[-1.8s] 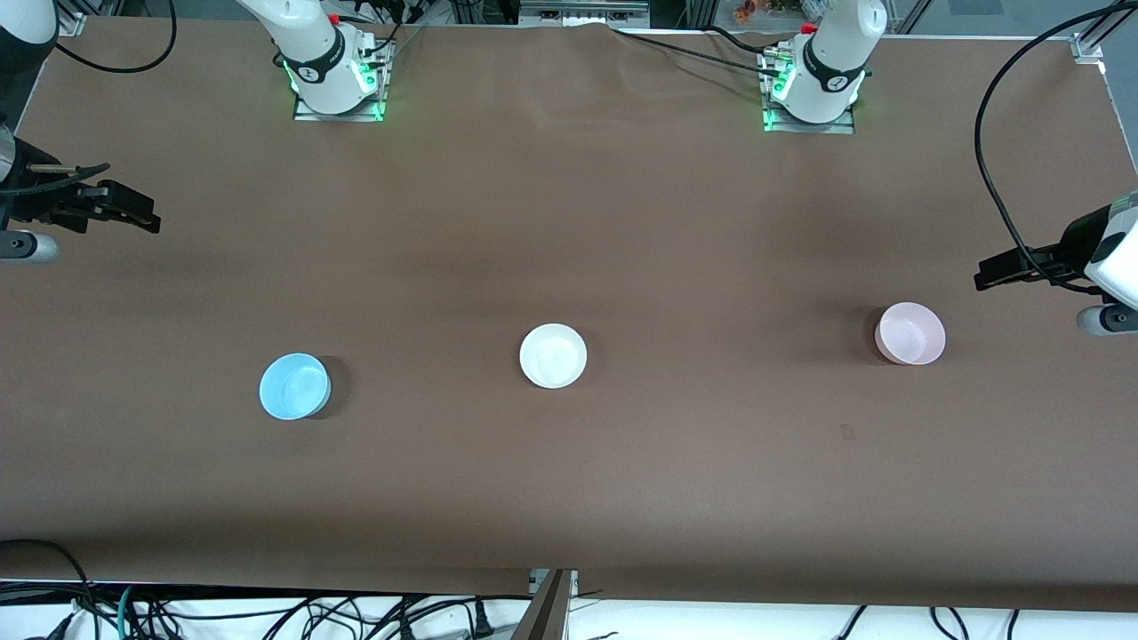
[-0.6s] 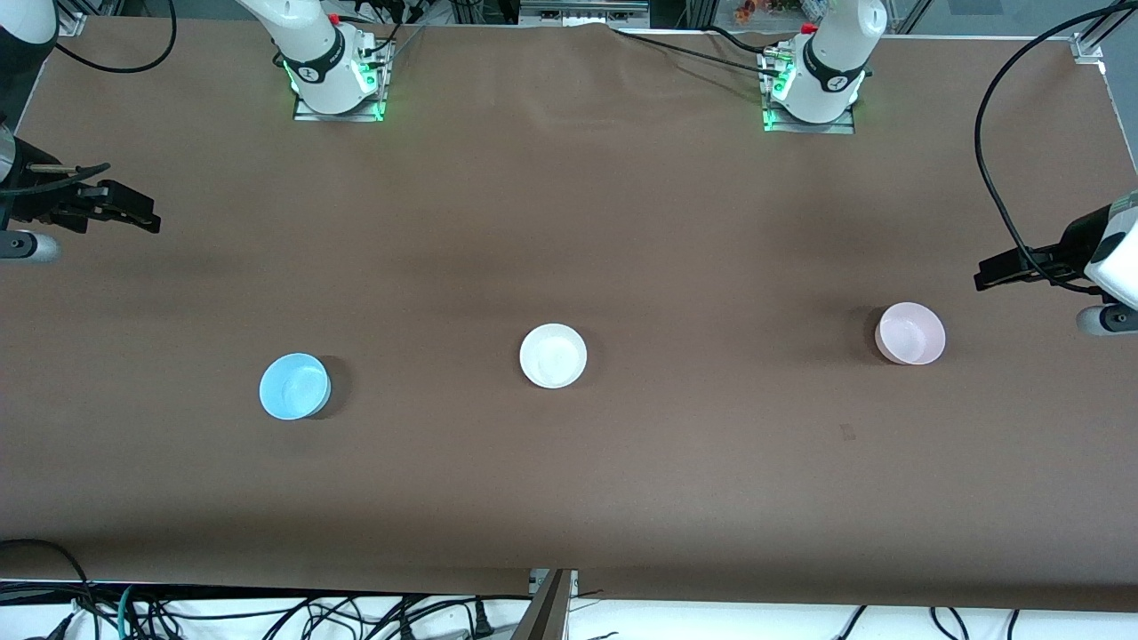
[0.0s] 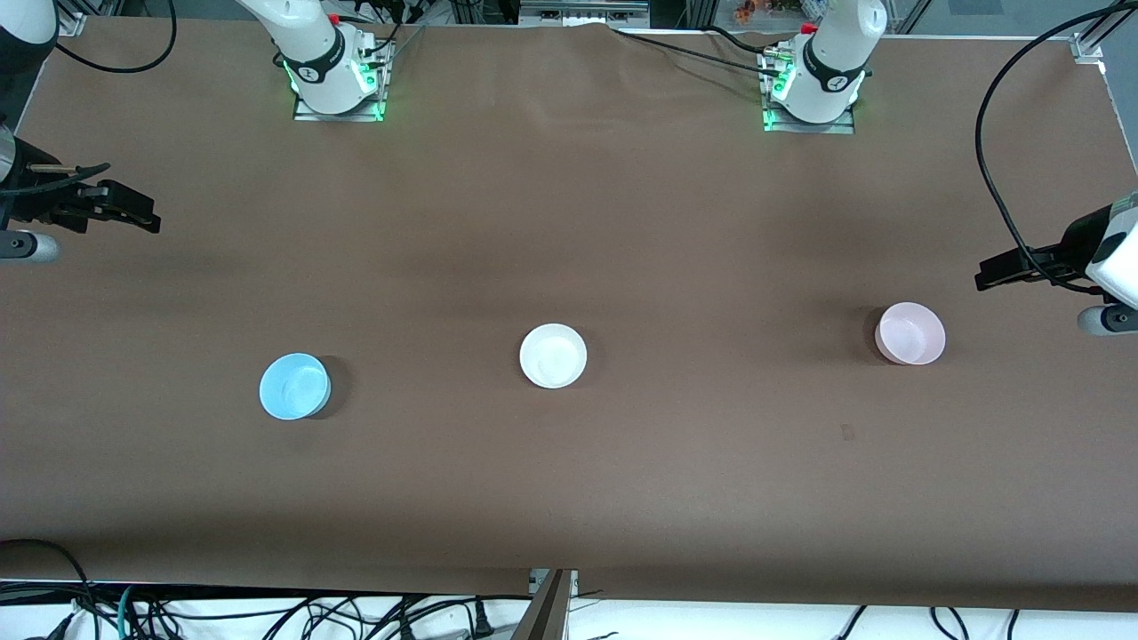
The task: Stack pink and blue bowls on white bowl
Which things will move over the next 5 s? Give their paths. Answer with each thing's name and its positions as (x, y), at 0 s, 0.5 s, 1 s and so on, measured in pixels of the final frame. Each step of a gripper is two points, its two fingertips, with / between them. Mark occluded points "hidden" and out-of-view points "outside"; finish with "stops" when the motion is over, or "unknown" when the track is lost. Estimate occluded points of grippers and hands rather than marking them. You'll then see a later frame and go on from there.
robot's left gripper: (979, 283)/(1047, 277) (980, 282)/(1048, 277) (981, 282)/(1050, 277) (988, 281)/(1057, 278) (997, 280)/(1066, 277) (1004, 280)/(1073, 276) (1031, 293)/(1092, 291) (982, 311)/(1031, 314) (962, 316)/(1005, 325) (940, 333)/(979, 340) (924, 337)/(958, 341)
robot's right gripper: (88, 226)/(155, 226) (88, 226)/(155, 226) (88, 226)/(155, 226) (88, 226)/(155, 226) (89, 224)/(156, 224) (89, 224)/(156, 224) (89, 224)/(156, 224) (106, 232)/(169, 230) (194, 326)/(249, 323) (234, 385)/(283, 383) (248, 398)/(295, 395)

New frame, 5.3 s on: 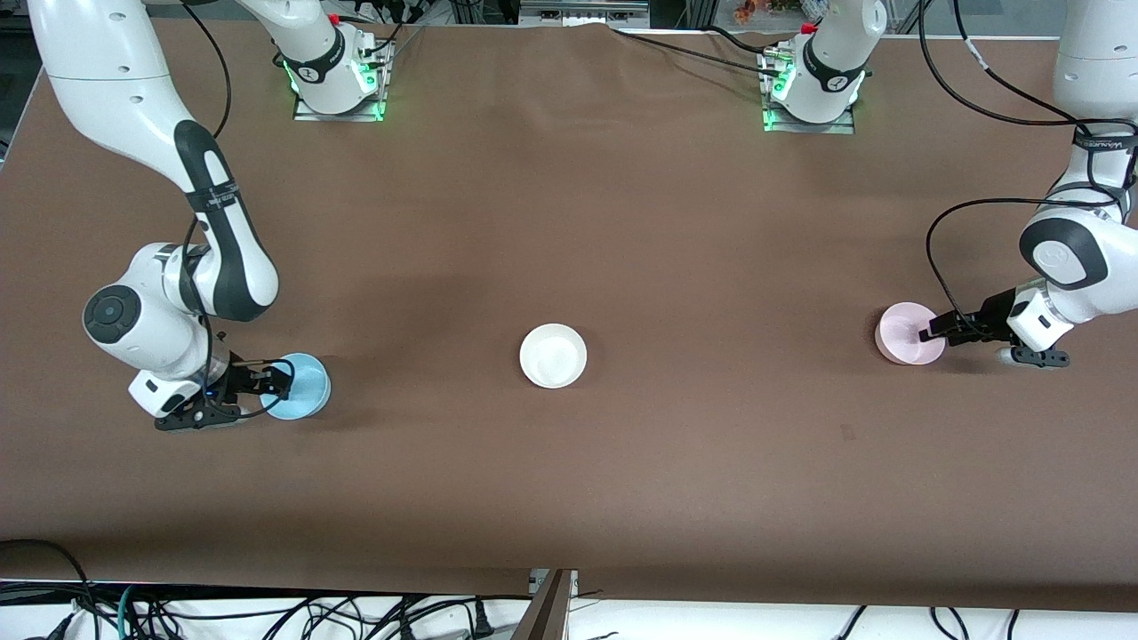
blue bowl: (295, 386) (295, 386) (297, 376) (299, 364) (304, 352) (336, 335) (330, 305) (310, 269) stops
pink bowl: (910, 334) (910, 336) (849, 348) (776, 362) (701, 375) (611, 370) (573, 367) (554, 362) (549, 357) stops
robot's left gripper: (924, 338)/(952, 341) (934, 340)/(936, 341) (928, 355)/(929, 355) (834, 382)/(835, 382) (728, 375)/(729, 375) (638, 367)/(639, 367) (594, 364)/(595, 364) (586, 362)/(587, 362) (578, 354)/(579, 354) (579, 347)/(580, 347) (580, 346)/(584, 346)
robot's right gripper: (236, 400)/(283, 395) (237, 395)/(283, 389) (254, 392)/(283, 388) (266, 381)/(268, 380) (274, 357)/(276, 357) (313, 340)/(315, 340) (302, 321)/(304, 321) (278, 276)/(280, 276) stops

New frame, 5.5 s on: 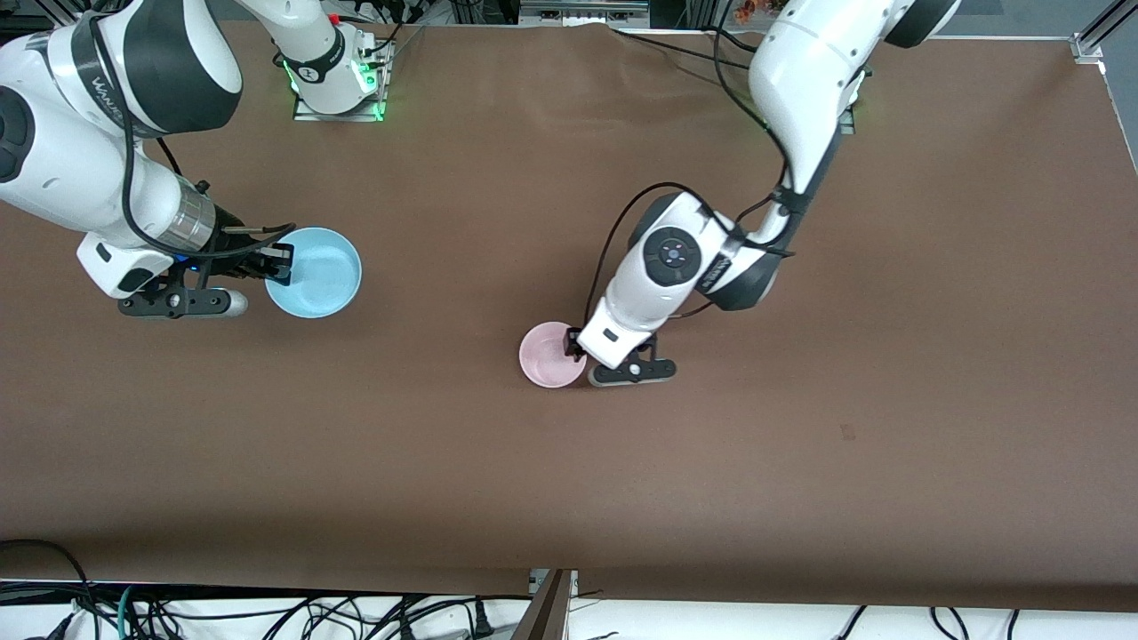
blue bowl: (313, 272) (411, 297) (493, 340) (545, 357) (557, 361) (555, 365) (557, 358) stops
robot's left gripper: (576, 355)/(613, 352) (686, 364)/(741, 360) (861, 344)/(924, 338) (989, 311)/(1055, 302) (1006, 291)/(1072, 284) (997, 285)/(1062, 282) stops
robot's right gripper: (282, 279)/(284, 279) (370, 295)/(373, 295) (468, 334)/(470, 335) (515, 359)/(517, 359) (525, 356)/(527, 357) (523, 363)/(524, 364) (527, 354)/(528, 354) (528, 346)/(530, 347) (525, 344)/(533, 346) (518, 344)/(539, 349) (478, 339)/(501, 345)

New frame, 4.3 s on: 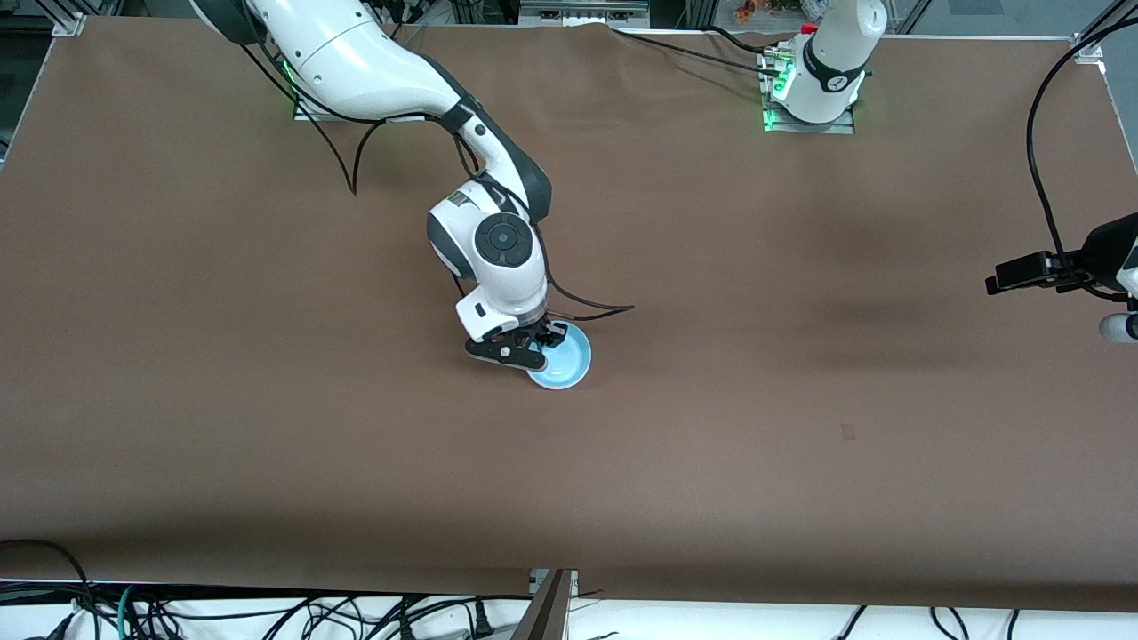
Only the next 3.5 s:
robot's right gripper: (519, 342)/(539, 347) (501, 347)/(522, 353) (406, 299)/(435, 306) (236, 226)/(279, 231) (184, 215)/(226, 219) (161, 190)/(200, 191) (154, 182)/(194, 183) (108, 188)/(171, 190)

